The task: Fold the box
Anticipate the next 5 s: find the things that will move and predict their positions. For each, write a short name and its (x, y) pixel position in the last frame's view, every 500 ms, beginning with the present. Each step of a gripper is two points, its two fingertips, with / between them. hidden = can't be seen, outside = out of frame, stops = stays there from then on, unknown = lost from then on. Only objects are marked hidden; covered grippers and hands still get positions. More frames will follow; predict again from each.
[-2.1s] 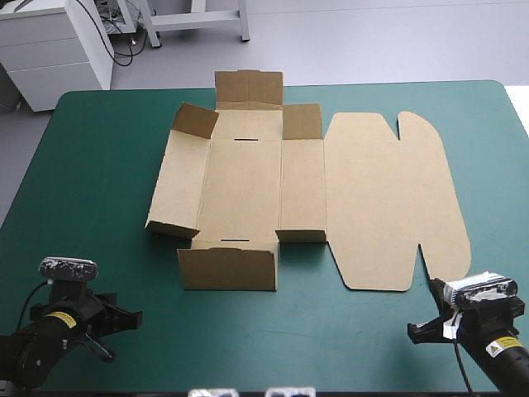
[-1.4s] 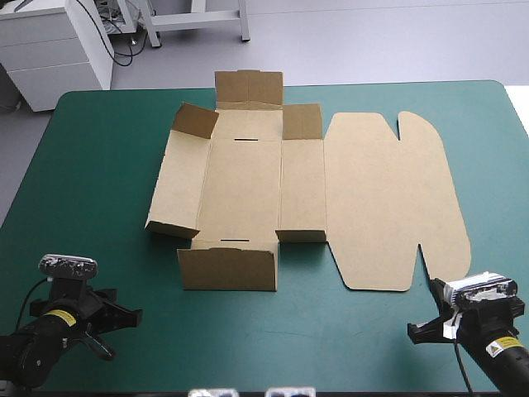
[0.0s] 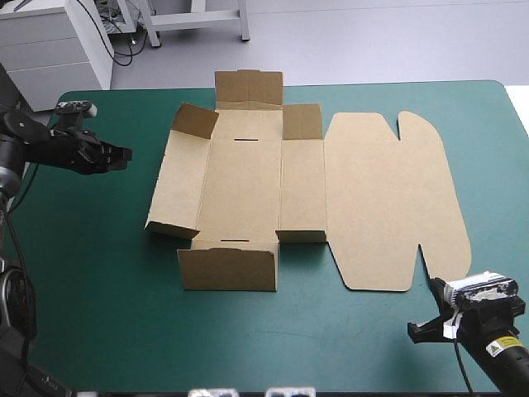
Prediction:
brown cardboard box: (308, 190) (308, 190) (308, 190) (308, 190) (309, 190) (312, 187) (327, 183) (345, 195) (315, 243) (309, 269) (289, 271)
left gripper: (127, 152)/(124, 164) (137, 177)/(126, 177) (158, 191)/(144, 192) (183, 195)/(167, 197) (194, 197)/(181, 198) (194, 187)/(189, 189) (210, 161)/(205, 162) (237, 141)/(234, 140) (245, 150)/(245, 145) (262, 174)/(260, 145) (241, 180)/(240, 152)
right gripper: (415, 329)/(432, 282) (415, 329)/(432, 281) (415, 329)/(432, 281) (415, 329)/(432, 281) (415, 329)/(432, 281) (415, 329)/(432, 281) (414, 328)/(431, 281) (413, 326)/(430, 279) (414, 321)/(431, 275) (419, 307)/(441, 257) (420, 288)/(440, 244)

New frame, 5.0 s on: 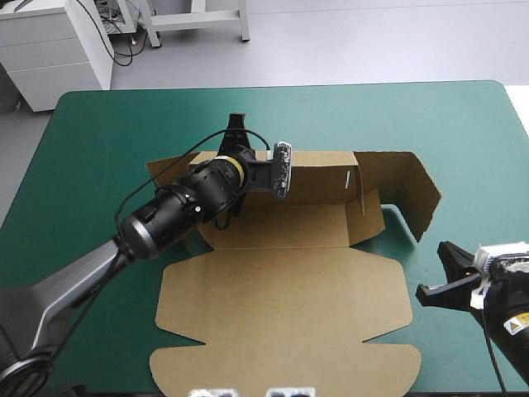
brown cardboard box: (289, 271) (277, 270) (277, 270) (277, 270) (275, 269) (274, 268) (254, 270) (248, 270) (250, 267) (251, 264) (252, 263)
left gripper: (241, 180)/(240, 152) (232, 178)/(231, 152) (230, 177)/(229, 153) (228, 176)/(227, 154) (227, 174)/(226, 153) (227, 172)/(226, 151) (220, 172)/(219, 152) (219, 172)/(218, 152) (221, 168)/(220, 148) (223, 164)/(222, 144) (224, 162)/(223, 142)
right gripper: (420, 289)/(441, 245) (413, 233)/(428, 194) (388, 186)/(399, 161) (364, 140)/(370, 128) (358, 140)/(363, 133) (357, 153)/(362, 147) (363, 170)/(368, 165) (355, 170)/(359, 165) (364, 180)/(368, 169) (372, 190)/(377, 172) (370, 168)/(376, 152)

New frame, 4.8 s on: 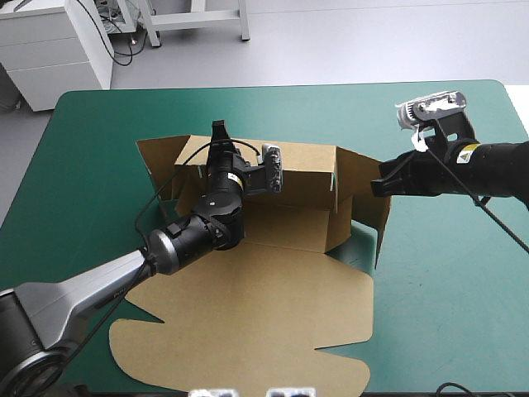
right gripper: (374, 187)/(380, 167) (363, 140)/(369, 131) (360, 147)/(364, 139) (364, 161)/(367, 155) (367, 193)/(371, 186) (373, 223)/(377, 205) (364, 189)/(369, 174) (361, 156)/(366, 146) (358, 151)/(363, 144) (347, 183)/(351, 176) (333, 221)/(334, 204)

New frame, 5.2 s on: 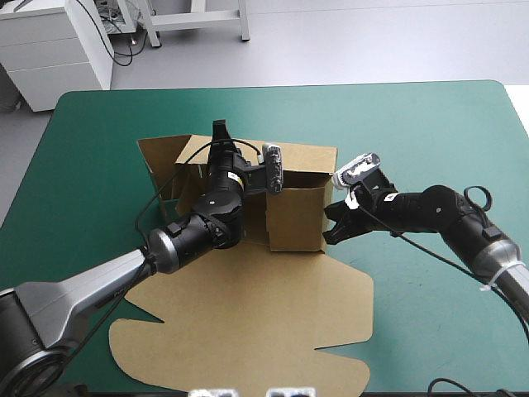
brown cardboard box: (244, 265) (244, 265) (246, 266) (252, 266) (251, 267) (249, 268) (252, 269) (264, 274) (282, 279) (287, 278) (298, 277)
left gripper: (224, 162)/(223, 142) (224, 162)/(224, 143) (227, 163)/(226, 144) (233, 161)/(231, 142) (231, 162)/(229, 144) (228, 164)/(226, 145) (225, 169)/(222, 150) (226, 188)/(223, 164) (237, 208)/(236, 168) (207, 192)/(190, 144) (151, 172)/(125, 136)
right gripper: (326, 237)/(325, 211) (330, 250)/(320, 225) (326, 245)/(310, 222) (323, 235)/(310, 212) (320, 227)/(314, 204) (321, 222)/(318, 199) (321, 219)/(318, 199) (319, 213)/(318, 196) (320, 207)/(321, 190) (324, 204)/(326, 189) (334, 201)/(338, 187)

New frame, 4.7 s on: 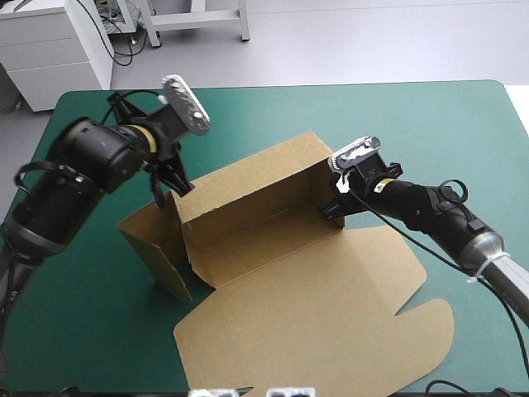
brown cardboard box: (288, 278) (307, 276) (317, 272) (310, 265) (304, 261) (304, 261) (304, 261) (307, 263) (308, 251) (317, 218) (320, 203)
left gripper: (178, 175)/(147, 128) (127, 169)/(106, 143) (98, 166)/(83, 153) (98, 166)/(83, 153) (98, 166)/(83, 153) (98, 166)/(83, 153) (98, 166)/(83, 153) (98, 166)/(83, 153) (97, 165)/(83, 153) (102, 174)/(91, 165) (149, 168)/(146, 167)
right gripper: (325, 204)/(326, 189) (343, 199)/(348, 187) (347, 187)/(355, 180) (335, 176)/(346, 172) (326, 169)/(340, 166) (325, 175)/(343, 170) (324, 181)/(346, 175) (333, 184)/(345, 179) (342, 167)/(350, 163) (374, 138)/(382, 134) (390, 124)/(399, 121)

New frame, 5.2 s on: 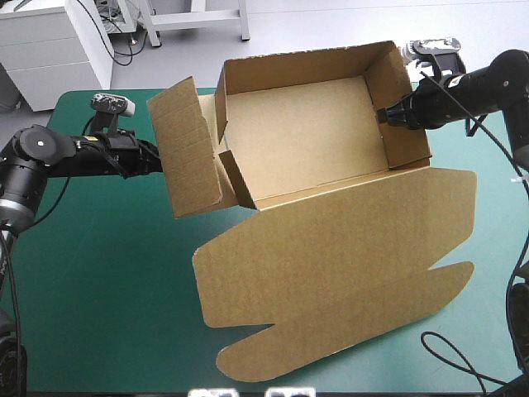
brown cardboard box: (319, 203) (320, 201) (333, 201) (332, 198) (330, 197) (329, 197) (327, 197) (329, 196) (335, 195) (341, 194) (344, 194)
left gripper: (180, 159)/(180, 164) (205, 145)/(205, 149) (237, 131)/(237, 136) (226, 111)/(226, 118) (201, 109)/(201, 115) (159, 131)/(157, 134) (116, 153)/(112, 152) (119, 163)/(116, 161) (181, 156)/(180, 158) (234, 146)/(234, 151) (241, 126)/(241, 131)
right gripper: (389, 123)/(398, 121) (389, 123)/(398, 121) (393, 122)/(401, 120) (396, 122)/(404, 120) (398, 122)/(406, 120) stops

